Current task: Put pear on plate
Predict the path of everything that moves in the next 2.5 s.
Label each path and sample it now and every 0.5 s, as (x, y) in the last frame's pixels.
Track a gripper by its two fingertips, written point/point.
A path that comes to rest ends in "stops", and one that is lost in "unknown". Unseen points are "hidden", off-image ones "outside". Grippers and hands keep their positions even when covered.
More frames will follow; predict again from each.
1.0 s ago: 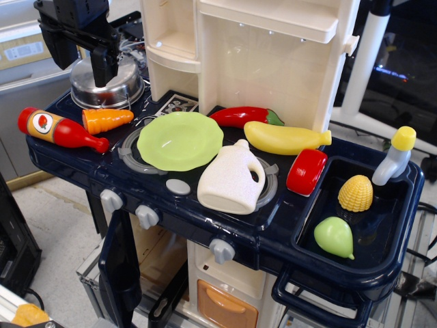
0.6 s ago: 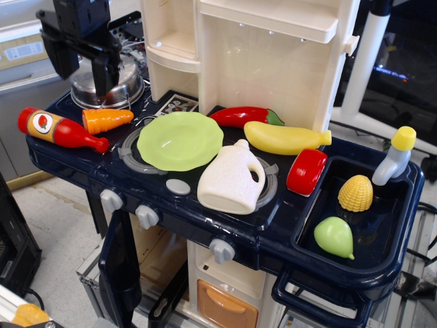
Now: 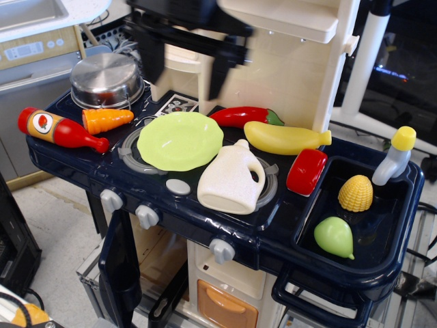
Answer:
green toy pear: (334, 237) (334, 237) (334, 237) (333, 234) (333, 228) (332, 224)
black robot gripper: (152, 82)/(213, 98) (267, 167)/(325, 165) (336, 225)/(377, 207) (329, 231)/(365, 209) (320, 230)/(358, 212) (313, 230)/(352, 215)

